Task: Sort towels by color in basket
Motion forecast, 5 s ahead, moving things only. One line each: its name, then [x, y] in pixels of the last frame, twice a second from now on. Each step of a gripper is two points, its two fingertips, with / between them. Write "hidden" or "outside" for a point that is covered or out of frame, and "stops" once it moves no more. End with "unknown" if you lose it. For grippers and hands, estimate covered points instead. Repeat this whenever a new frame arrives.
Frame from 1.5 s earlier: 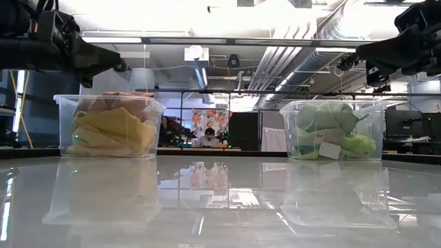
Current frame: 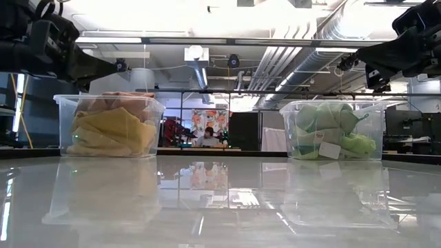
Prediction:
robot's left gripper: [117, 69]/[117, 69] [107, 55]/[107, 55] [105, 51]/[105, 51] stops

